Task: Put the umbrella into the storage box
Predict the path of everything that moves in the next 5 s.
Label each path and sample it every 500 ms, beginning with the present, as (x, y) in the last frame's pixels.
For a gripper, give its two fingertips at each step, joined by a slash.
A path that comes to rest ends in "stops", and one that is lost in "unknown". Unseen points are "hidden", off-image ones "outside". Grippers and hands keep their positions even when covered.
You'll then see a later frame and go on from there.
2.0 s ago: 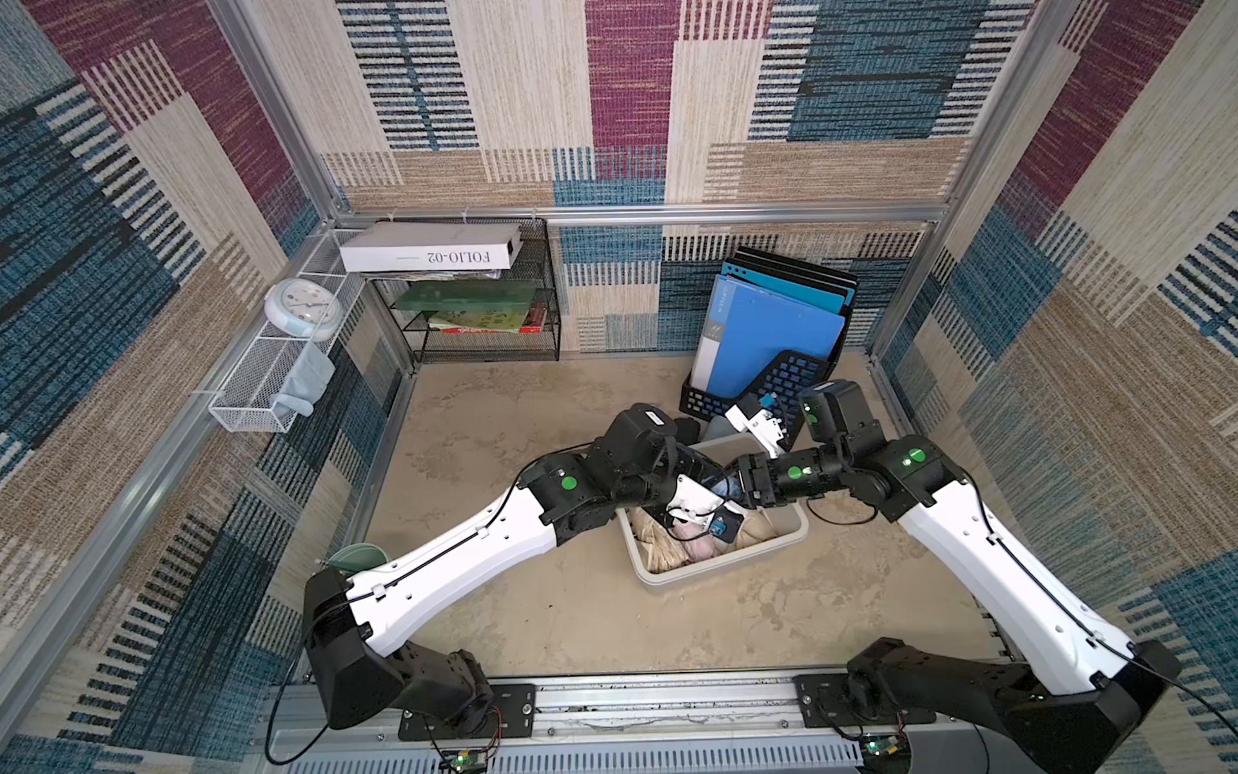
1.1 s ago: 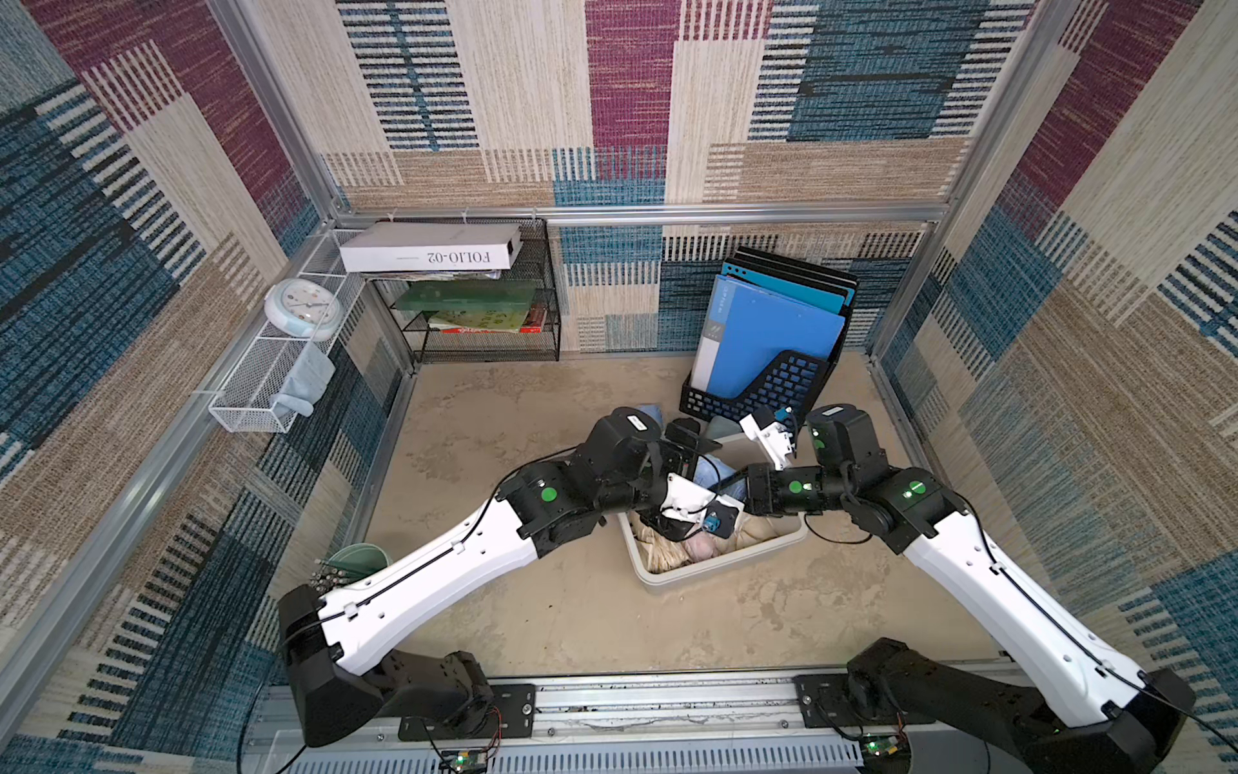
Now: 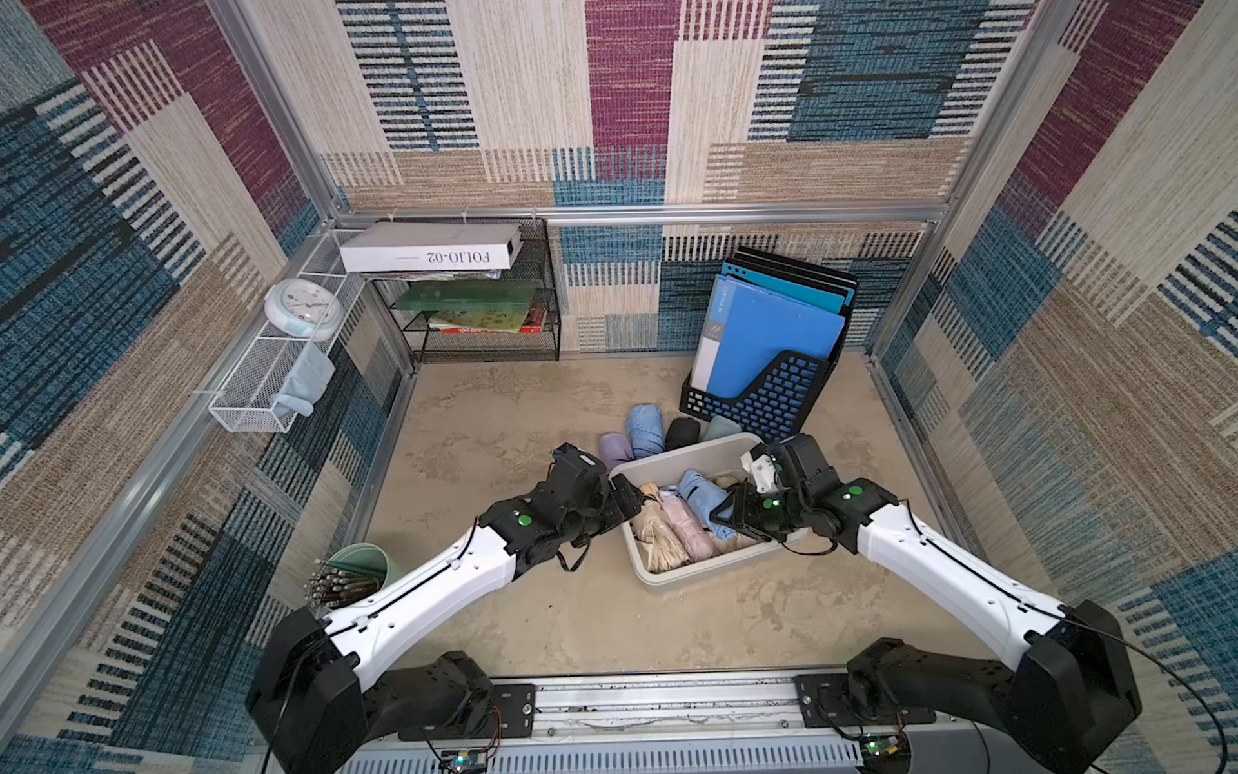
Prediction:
lavender folded umbrella: (617, 455) (617, 455) (617, 455) (617, 455) (617, 455) (611, 458) (584, 484) (572, 488) (579, 464) (621, 417) (664, 402)
robot's left gripper: (603, 517)/(640, 494) (622, 519)/(649, 501) (625, 519)/(644, 507) (594, 485)/(633, 463) (586, 466)/(624, 447) (602, 464)/(634, 451) (567, 470)/(591, 461) (556, 475)/(574, 469) (562, 441)/(580, 438) (620, 383)/(633, 390) (667, 380)/(677, 386)
robot's right gripper: (711, 516)/(722, 522) (712, 498)/(740, 505) (706, 521)/(720, 522) (699, 493)/(734, 495) (719, 466)/(757, 468) (718, 456)/(756, 458) (718, 455)/(755, 458) (721, 455)/(757, 458) (719, 451)/(754, 453) (704, 461)/(729, 446) (666, 454)/(680, 430)

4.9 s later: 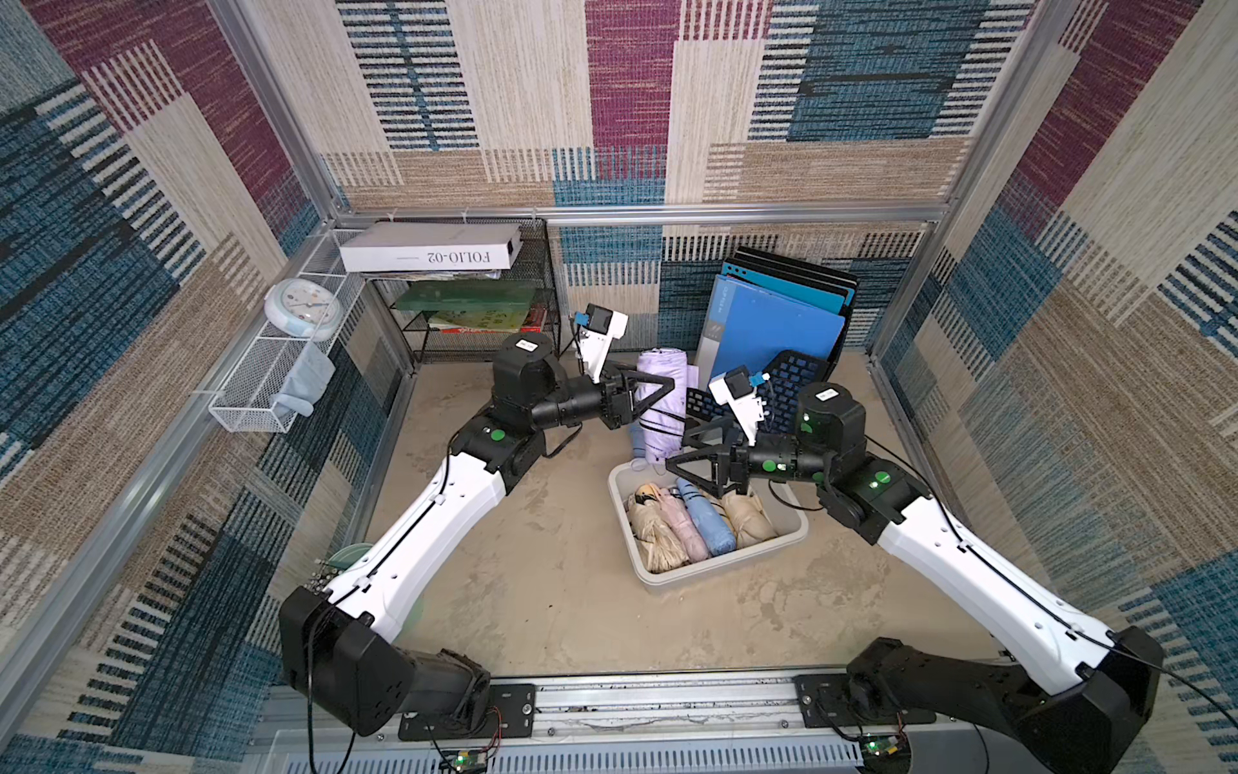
lavender folded umbrella: (662, 402) (675, 401) (681, 401) (683, 404) (682, 410) (691, 438) (704, 464) (708, 466) (709, 463) (702, 459) (689, 468)
robot's left gripper: (661, 377)/(672, 384) (681, 382)/(691, 386) (680, 374)/(695, 377) (682, 392)/(692, 392) (686, 390)/(693, 392) (699, 436)/(703, 451) (709, 463)/(708, 482) (708, 465)/(707, 484) (687, 427)/(693, 502) (614, 446)/(656, 432) (643, 463)/(655, 412)
robot's right gripper: (667, 461)/(681, 437) (666, 442)/(675, 430) (666, 427)/(670, 423) (668, 427)/(672, 425) (683, 430)/(701, 416) (729, 464)/(758, 427) (717, 485)/(731, 443) (711, 481)/(713, 466) (725, 490)/(730, 473) (724, 468)/(729, 450) (700, 483)/(702, 467)

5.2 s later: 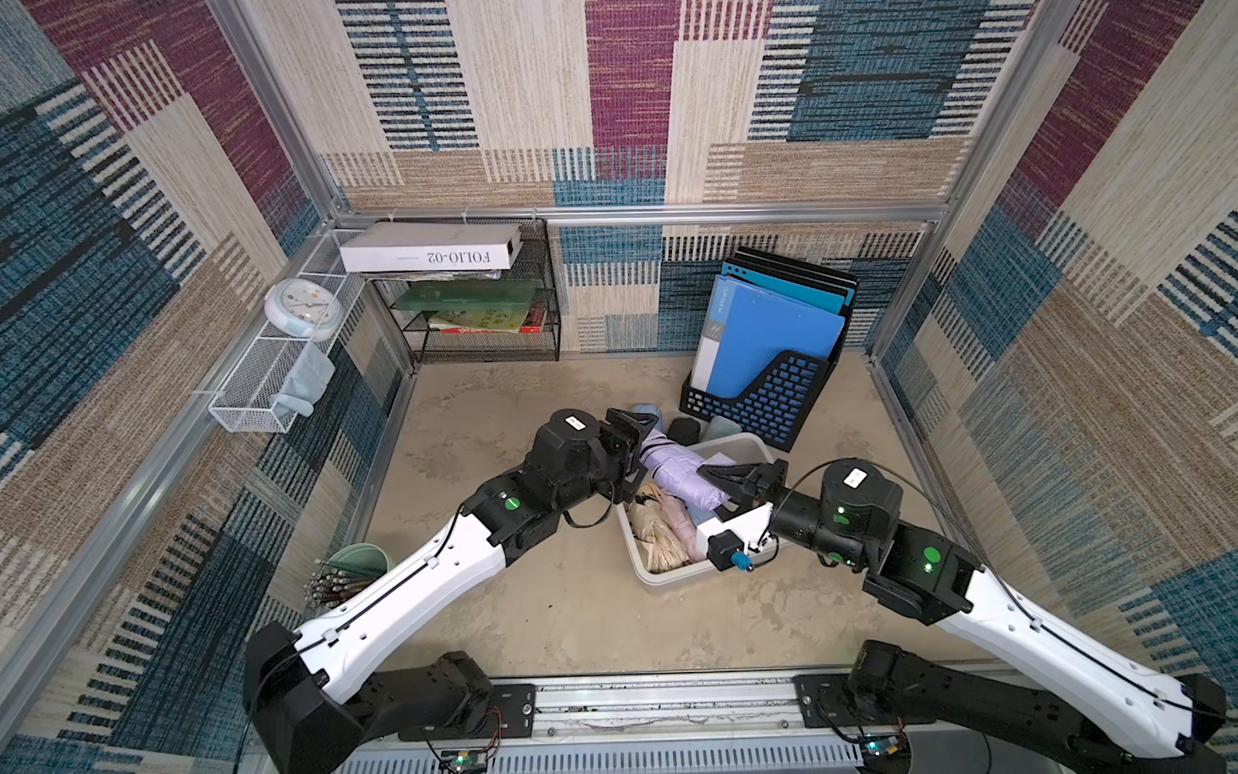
white storage box: (708, 511) (708, 511) (708, 511) (708, 511) (708, 511) (708, 511) (708, 511) (708, 511) (708, 511) (707, 512) (676, 525)
blue umbrella with dark stripes: (704, 515) (704, 515) (704, 515) (704, 515) (704, 515) (704, 515) (704, 515) (704, 515) (704, 515) (703, 516) (672, 529)
lavender folded umbrella: (685, 474) (683, 468) (682, 451) (692, 453) (698, 450) (697, 446) (732, 452) (743, 475) (742, 502) (738, 513) (705, 523)
pink folded umbrella: (681, 524) (681, 524) (681, 524) (681, 524) (681, 524) (681, 524) (681, 524) (681, 524) (681, 524) (680, 525) (648, 538)
cream folded umbrella: (654, 534) (654, 534) (654, 534) (654, 534) (654, 534) (654, 534) (654, 534) (654, 534) (654, 534) (653, 535) (621, 550)
beige umbrella with black trim: hidden hidden (745, 511) (745, 511) (745, 511) (745, 511) (745, 511) hidden hidden (747, 507) (717, 516)
robot's left gripper: (647, 462)/(655, 417) (656, 437)/(658, 423) (666, 396)/(675, 387) (705, 392)/(712, 393) (716, 386)/(720, 389) (716, 380)/(724, 384) (653, 398)/(689, 402) (600, 489)/(641, 470) (589, 525)/(629, 498) (617, 519)/(641, 505) (593, 525)/(601, 522)
robot's right gripper: (698, 487)/(699, 471) (692, 506)/(699, 466) (671, 473)/(703, 431) (699, 455)/(725, 442) (693, 441)/(697, 434) (687, 431)/(687, 430) (725, 435)/(731, 435) (740, 481)/(750, 478) (729, 507)/(739, 503) (728, 484)/(758, 475) (728, 448)/(759, 444)

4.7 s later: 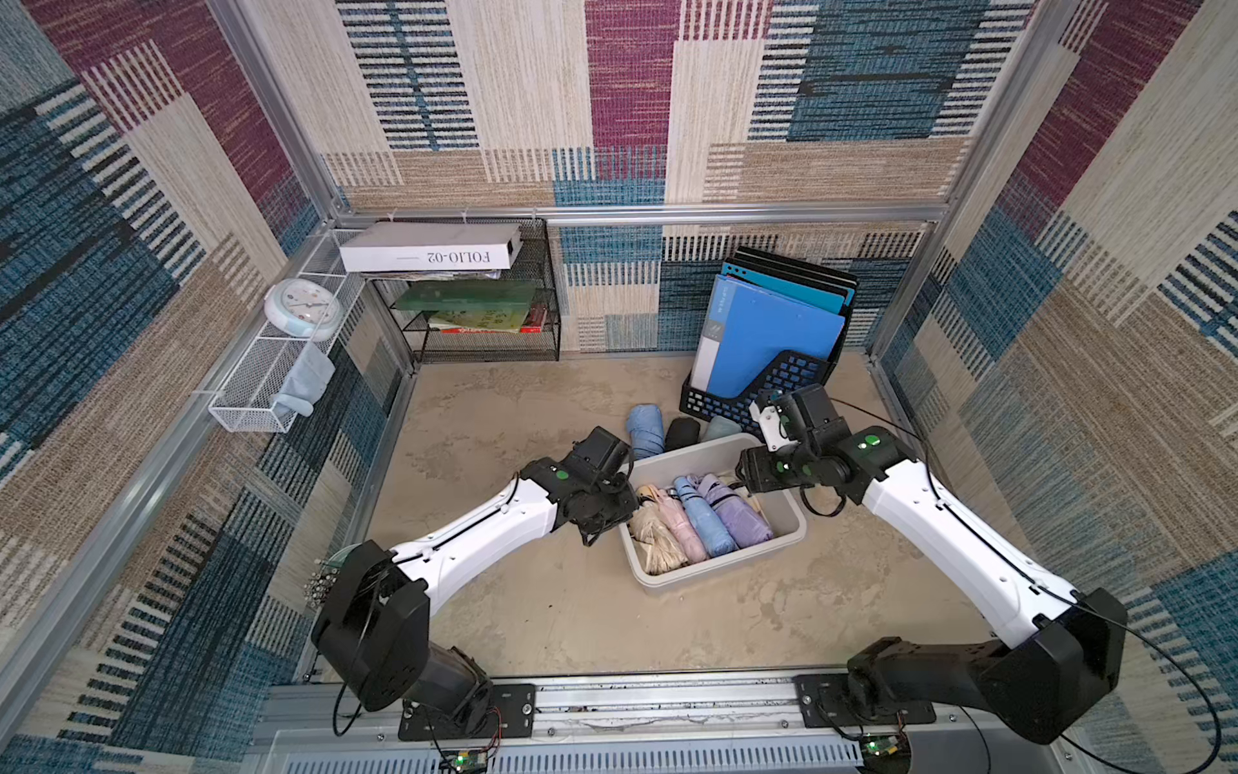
white storage box: (706, 513) (650, 535) (624, 545) (612, 542) (602, 540) (597, 540) (596, 540) (603, 536) (621, 526) stops
blue umbrella with dark stripes: (702, 517) (646, 539) (622, 548) (610, 546) (600, 544) (595, 544) (594, 544) (601, 540) (619, 530) stops
lavender folded umbrella: (735, 511) (679, 533) (653, 543) (641, 539) (631, 536) (626, 536) (625, 536) (633, 533) (652, 524) stops
light blue folded umbrella: (646, 435) (646, 435) (646, 435) (647, 435) (648, 437) (650, 439) (656, 427) (674, 410) (705, 416) (697, 430) (667, 436)
pink folded umbrella: (679, 526) (621, 549) (597, 560) (585, 558) (576, 555) (572, 555) (571, 555) (577, 551) (595, 540) stops
cream folded umbrella: (652, 536) (594, 562) (568, 575) (557, 574) (549, 574) (545, 575) (544, 575) (550, 569) (568, 554) stops
beige umbrella with black trim: (747, 507) (692, 525) (669, 533) (655, 529) (646, 524) (641, 524) (640, 524) (648, 522) (666, 515) stops
robot's left gripper: (621, 514)/(629, 510) (559, 538)/(566, 535) (528, 552)/(535, 548) (525, 550)/(532, 546) (509, 553)/(517, 549) (504, 555)/(511, 551) (503, 556)/(510, 551) (512, 545)/(519, 541) (531, 517)/(557, 503) (551, 449)/(590, 441) (624, 441)/(672, 444)
robot's right gripper: (736, 472)/(767, 467) (712, 437)/(742, 433) (662, 421)/(694, 419) (635, 411)/(669, 412) (626, 425)/(661, 426) (635, 426)/(661, 425) (643, 406)/(664, 406) (663, 356)/(686, 359) (704, 358)/(729, 363) (690, 394)/(711, 406) (654, 411)/(671, 430)

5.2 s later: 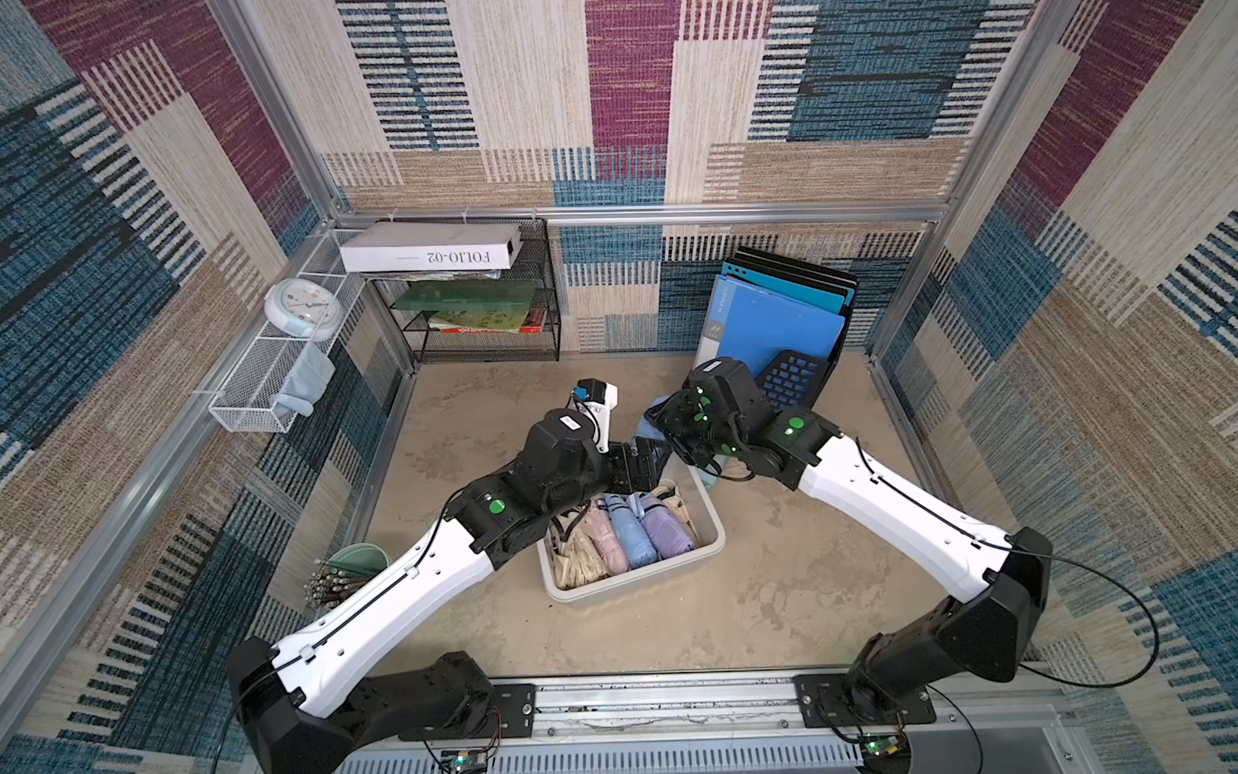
light blue folded umbrella: (656, 435) (640, 445) (636, 435) (634, 429) (643, 443) (643, 451) (638, 453) (642, 462) (660, 470) (679, 498) (686, 512)
robot's left gripper: (624, 447)/(670, 448) (632, 456)/(652, 455) (629, 452)/(645, 451) (620, 436)/(633, 435) (637, 456)/(645, 448) (633, 464)/(638, 450) (634, 468)/(638, 453) (625, 476)/(637, 426) (548, 482)/(577, 440) (521, 540)/(561, 515) (531, 552)/(560, 536)
robot's right gripper: (648, 413)/(664, 433) (643, 412)/(657, 432) (652, 396)/(685, 425) (682, 436)/(718, 398) (673, 480)/(679, 428) (651, 464)/(654, 432) (642, 449)/(646, 429) (648, 457)/(651, 445) (659, 483)/(666, 470) (667, 494)/(677, 485) (682, 523)/(691, 515)

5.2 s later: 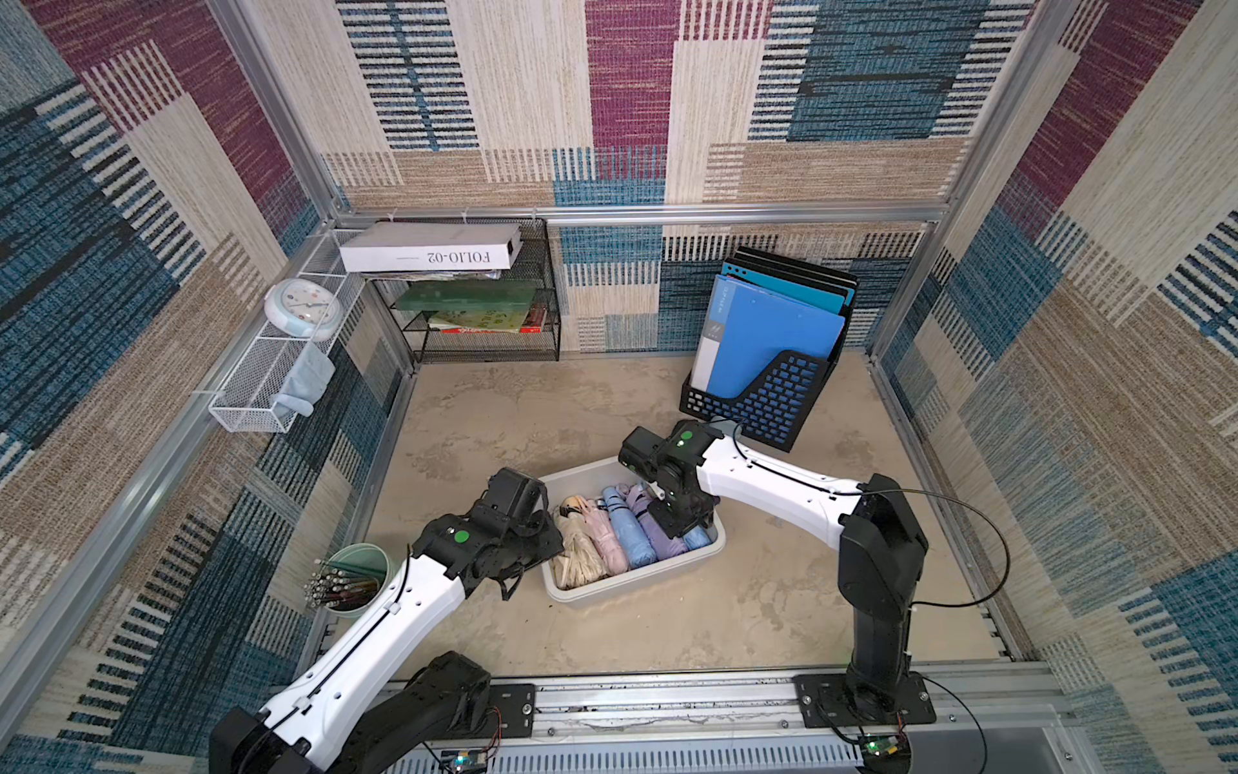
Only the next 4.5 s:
white storage box: (629, 522) (632, 524) (611, 534) (596, 541) (594, 542) (595, 541) (598, 538) (612, 530) (629, 522) (629, 522)
blue umbrella with dark stripes: (627, 526) (628, 528) (607, 538) (593, 545) (592, 546) (593, 545) (596, 542) (608, 534) (627, 528) (627, 528)
lavender folded umbrella: (654, 522) (652, 521) (631, 530) (618, 537) (617, 538) (618, 537) (621, 535) (633, 529) (652, 522) (652, 522)
light blue folded umbrella: (685, 515) (677, 511) (657, 519) (642, 525) (640, 526) (642, 526) (646, 523) (659, 518) (679, 515) (679, 515)
mint green folded umbrella: (712, 455) hidden (712, 455) (710, 456) (708, 457) (709, 457) (716, 462) (737, 473) (760, 462) (738, 438)
pink folded umbrella: (602, 536) (605, 538) (584, 548) (569, 556) (567, 557) (567, 557) (571, 553) (583, 544) (602, 536) (602, 536)
cream folded umbrella: (575, 548) (578, 550) (557, 562) (542, 572) (540, 575) (540, 573) (544, 569) (557, 557) (573, 546) (573, 546)
robot's left gripper: (535, 551)/(561, 537) (542, 550)/(559, 541) (519, 560)/(526, 557) (504, 570)/(512, 566) (506, 569)/(513, 565) (506, 568)/(514, 564) (515, 560)/(522, 556) (528, 548)/(535, 545) (535, 526)/(573, 511) (562, 468)/(609, 471)
robot's right gripper: (680, 528)/(689, 521) (663, 503)/(691, 487) (703, 461)/(744, 465) (695, 453)/(733, 464) (696, 446)/(732, 454) (697, 449)/(730, 456) (706, 459)/(728, 464) (725, 465)/(747, 472) (756, 451)/(779, 460) (720, 424)/(739, 436)

